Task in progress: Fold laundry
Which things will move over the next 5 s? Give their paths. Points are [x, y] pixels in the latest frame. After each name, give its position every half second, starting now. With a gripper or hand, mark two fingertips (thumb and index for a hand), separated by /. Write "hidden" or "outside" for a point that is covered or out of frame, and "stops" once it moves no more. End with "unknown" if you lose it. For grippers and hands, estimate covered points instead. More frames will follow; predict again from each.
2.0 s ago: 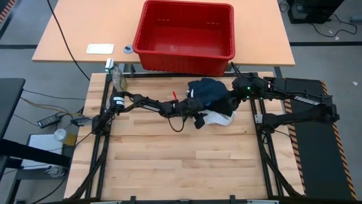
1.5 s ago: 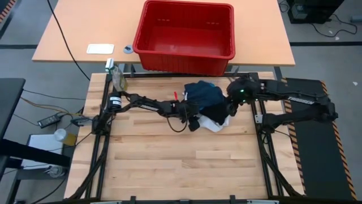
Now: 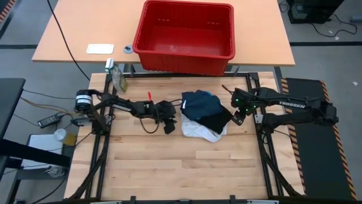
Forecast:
stack of folded clothes: [205, 115] [205, 115] [199, 113] [181, 106] [180, 105] [180, 105] [179, 105] [178, 102] [179, 100] [181, 99] [183, 94]
robot's left gripper: [175, 117]/[177, 122] [171, 118]/[172, 123] [163, 114]/[164, 118] [157, 111]/[159, 115] [153, 111]/[156, 115] [154, 108]/[156, 112] [159, 108]/[161, 112] [167, 103]/[169, 108] [167, 102]/[169, 106] [171, 100]/[173, 105] [173, 97]/[175, 102]
robot's right gripper: [235, 118]/[238, 114] [232, 125]/[234, 121] [218, 127]/[220, 123] [199, 113]/[201, 109] [208, 110]/[210, 106] [205, 107]/[207, 103] [198, 109]/[200, 105] [189, 106]/[190, 102] [188, 105]/[189, 101] [189, 104]/[190, 100] [190, 100]/[191, 97]

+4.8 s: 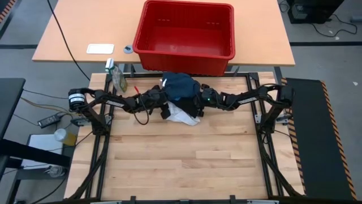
stack of folded clothes: [182, 97] [184, 89] [186, 80] [188, 70] [188, 54] [185, 33] [184, 19] [185, 28] [185, 33] stops
hand on the left: outside outside outside outside [160, 203]/[152, 198] [161, 178]/[152, 169] [161, 149]/[153, 139] [161, 152]/[153, 141] [158, 152]/[150, 142] [157, 171]/[148, 163] [163, 203]/[156, 196]
hand on the right: outside outside outside outside [224, 203]/[232, 197] [216, 182]/[225, 174] [214, 150]/[223, 141] [219, 148]/[228, 138] [226, 146]/[235, 135] [237, 168]/[247, 156] [244, 201]/[255, 189]
robot's left gripper: [172, 98]/[174, 103] [174, 93]/[176, 98] [177, 84]/[179, 90] [178, 73]/[180, 79] [175, 56]/[178, 62] [176, 34]/[179, 40] [174, 15]/[178, 20] [174, 35]/[176, 38] [165, 49]/[167, 51] [164, 20]/[166, 22] [181, 66]/[181, 66]
robot's right gripper: [190, 102]/[191, 98] [192, 98]/[193, 94] [194, 90]/[195, 86] [193, 79]/[194, 75] [195, 62]/[197, 58] [188, 42]/[190, 38] [189, 19]/[192, 15] [193, 39]/[195, 36] [208, 43]/[210, 40] [211, 12]/[213, 10] [209, 50]/[209, 50]

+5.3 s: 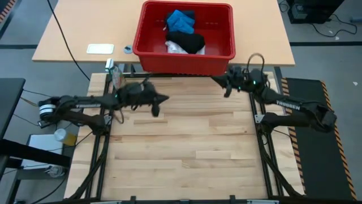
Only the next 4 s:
robot's left gripper: [171, 95]/[171, 95] [152, 103]/[152, 103] [143, 102]/[143, 102] [142, 108]/[142, 108] stops
robot's right gripper: [211, 74]/[211, 73] [220, 85]/[220, 85] [229, 83]/[229, 83] [226, 86]/[226, 86] stops

